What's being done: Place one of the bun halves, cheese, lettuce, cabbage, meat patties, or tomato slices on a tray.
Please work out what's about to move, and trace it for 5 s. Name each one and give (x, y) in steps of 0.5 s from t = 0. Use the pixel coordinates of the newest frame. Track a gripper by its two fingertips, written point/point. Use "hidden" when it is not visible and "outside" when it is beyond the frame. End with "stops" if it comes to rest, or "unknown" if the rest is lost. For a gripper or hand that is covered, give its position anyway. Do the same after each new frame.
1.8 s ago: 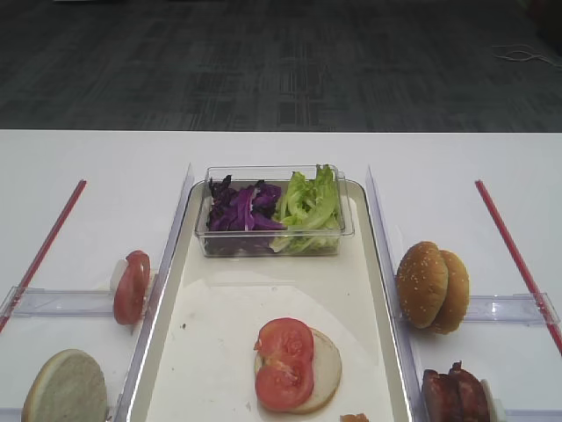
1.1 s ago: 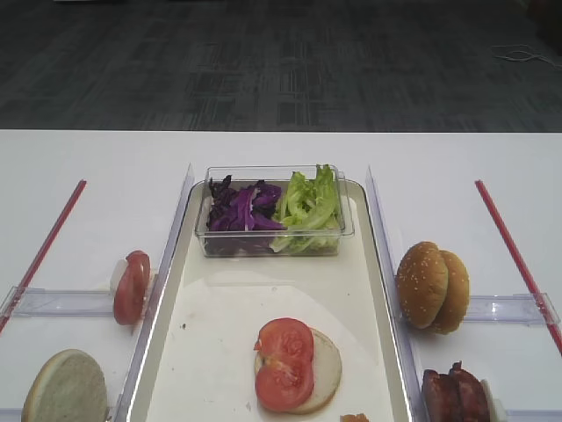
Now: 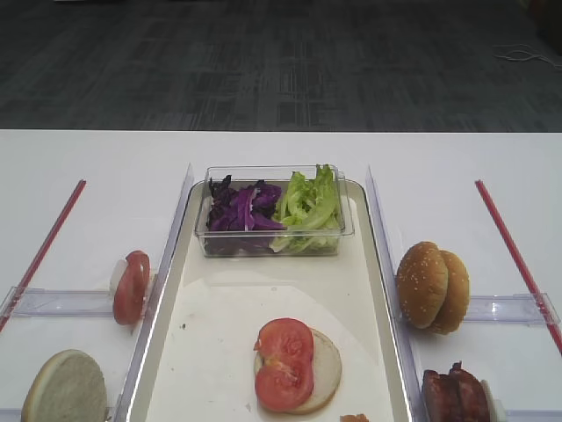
robot's right gripper: outside outside outside outside outside outside outside outside (560, 352)/outside (502, 357)/(549, 355) (473, 361)/(521, 359)

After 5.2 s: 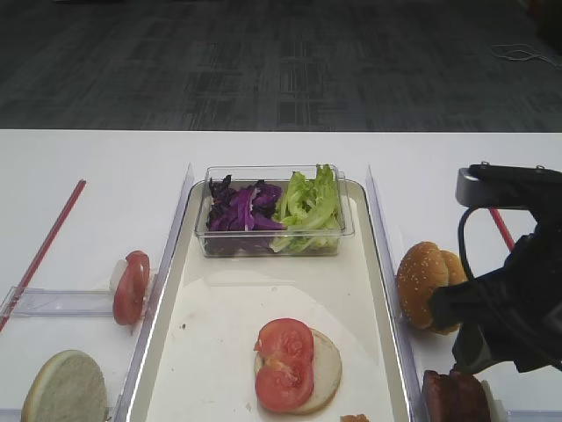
round pink meat slice: (446, 403) (446, 403) (446, 403) (446, 403) (446, 403) (446, 403) (446, 403) (446, 403) (448, 403) (450, 396) (452, 390)
robot's right gripper: (461, 362)/(505, 361) (434, 397)/(477, 393) (404, 392)/(437, 388) (410, 396)/(442, 391) (411, 394)/(443, 390) (414, 394)/(441, 390) (419, 403)/(441, 399) (427, 407)/(431, 406) (428, 401)/(431, 401) (434, 387)/(438, 387) (447, 374)/(451, 374)

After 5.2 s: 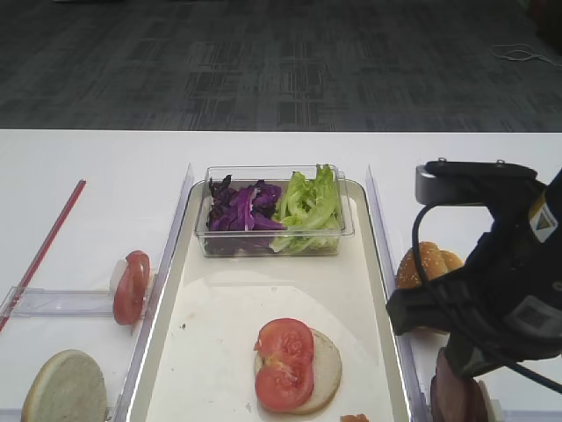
round pink meat slice: (453, 388) (461, 376) (423, 366) (384, 368) (351, 350) (311, 338) (281, 347) (279, 345) (281, 341) (276, 354) (280, 356)
robot's right gripper: (451, 366)/(455, 366) (458, 353)/(462, 353) (423, 339)/(426, 339) (385, 338)/(389, 338) (355, 308)/(358, 309) (312, 309)/(315, 310) (284, 320)/(287, 320) (278, 321)/(280, 322) (283, 313)/(285, 313) (283, 332)/(285, 333) (284, 329)/(296, 333)

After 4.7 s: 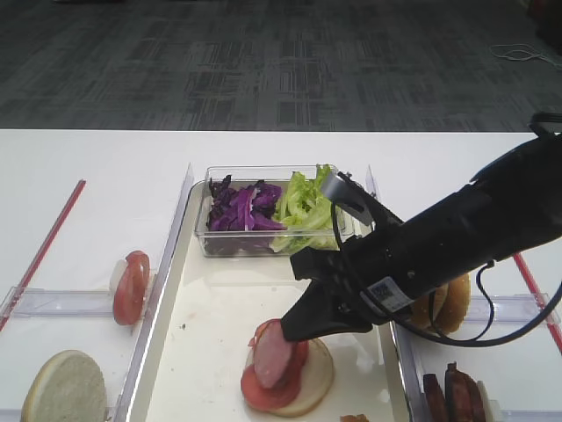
round pink meat slice: (275, 353) (283, 358) (287, 360) stops
robot's right gripper: (286, 329)/(288, 329) (277, 328)/(303, 335) (282, 327)/(312, 337) (286, 313)/(316, 322) (283, 295)/(314, 306) (304, 321)/(337, 329) (339, 349)/(376, 352) (394, 311)/(435, 309) (428, 301)/(473, 298) (435, 302)/(479, 295) (484, 278)/(529, 276)

